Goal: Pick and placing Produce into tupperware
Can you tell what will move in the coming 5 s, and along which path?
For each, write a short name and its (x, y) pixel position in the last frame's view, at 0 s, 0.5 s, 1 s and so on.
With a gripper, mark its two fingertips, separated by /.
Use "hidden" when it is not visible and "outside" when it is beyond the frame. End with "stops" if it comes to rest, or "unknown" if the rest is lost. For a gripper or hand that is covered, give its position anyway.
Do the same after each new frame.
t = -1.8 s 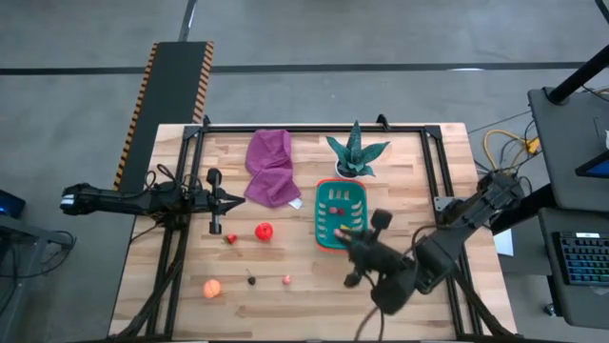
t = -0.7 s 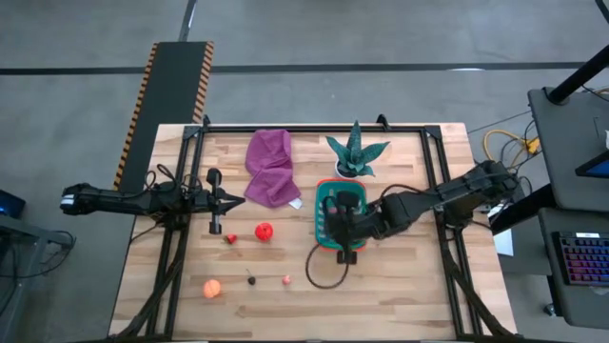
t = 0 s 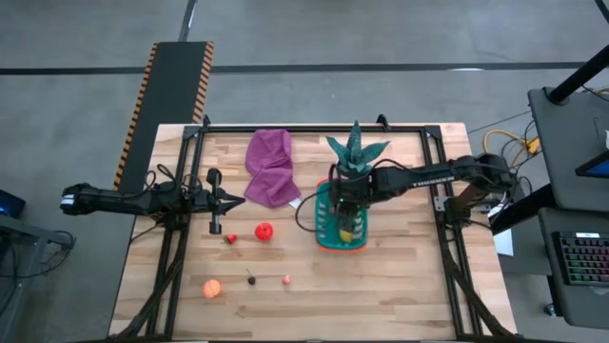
robot's right gripper: (341, 207)/(341, 206) (343, 202)/(344, 201) (343, 203)/(345, 200) (342, 205)/(345, 199) (339, 210)/(343, 199) (331, 227)/(335, 216) (344, 260)/(342, 244) (372, 281)/(367, 268) (370, 207)/(369, 196) (389, 203)/(388, 192) (389, 201)/(389, 192)

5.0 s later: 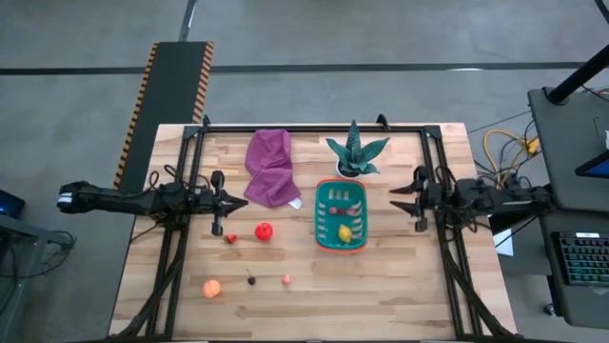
robot's left gripper: (248, 203)/(248, 203) (248, 203)/(248, 203) (248, 203)/(248, 203) (247, 193)/(247, 206) (236, 179)/(235, 205) (256, 199)/(252, 224) (264, 208)/(263, 231) (262, 215)/(266, 236) (263, 220)/(271, 239) stops

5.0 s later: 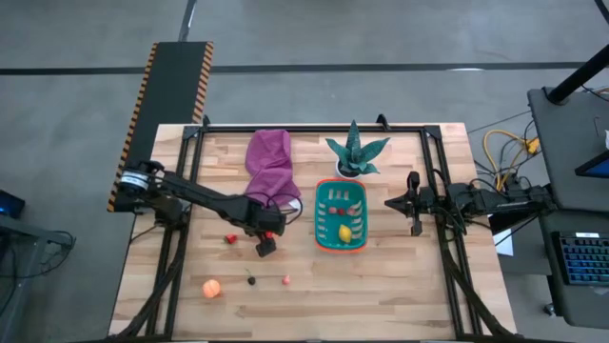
red tomato: (264, 231) (264, 231) (264, 231) (264, 231) (264, 231) (266, 230) (270, 229) (282, 223) (303, 211) (321, 207) (337, 202)
robot's left gripper: (264, 224)/(272, 243) (268, 225)/(276, 244) (268, 223)/(275, 243) (269, 227)/(273, 242) (269, 229)/(272, 243) (271, 229)/(271, 243) (274, 228)/(274, 242) (289, 214)/(289, 230) (312, 199)/(310, 215) (334, 190)/(331, 206) (345, 192)/(341, 207)

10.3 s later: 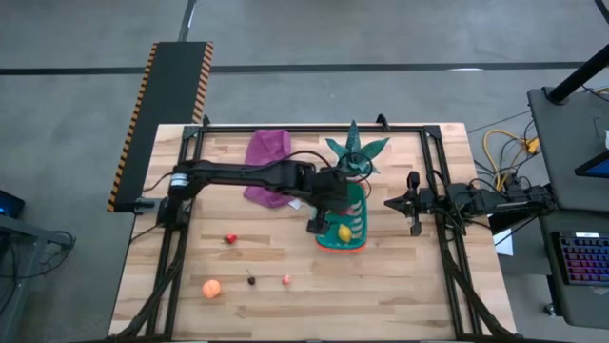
robot's left gripper: (341, 194)/(335, 220) (308, 208)/(304, 234) (292, 227)/(292, 254) (285, 238)/(289, 264) (283, 246)/(290, 271) (283, 249)/(291, 273) (281, 260)/(291, 283) (283, 267)/(293, 290) (282, 269)/(293, 291) (283, 270)/(290, 286) (284, 272)/(286, 279)

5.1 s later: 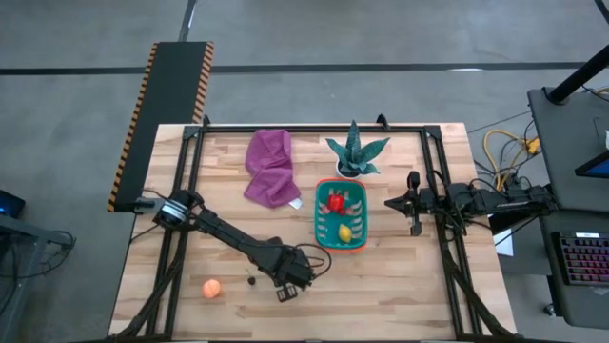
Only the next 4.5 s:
pink cherry: hidden hidden hidden hidden hidden (342, 266) (342, 240) (341, 217) (344, 204) (347, 199)
robot's left gripper: (284, 274)/(286, 278) (286, 275)/(286, 276) (303, 271)/(303, 273) (329, 265)/(329, 266) (343, 264)/(343, 265) (343, 263)/(343, 264) (345, 241)/(345, 241) (342, 214)/(342, 215) (347, 201)/(347, 202) (351, 194)/(351, 195)

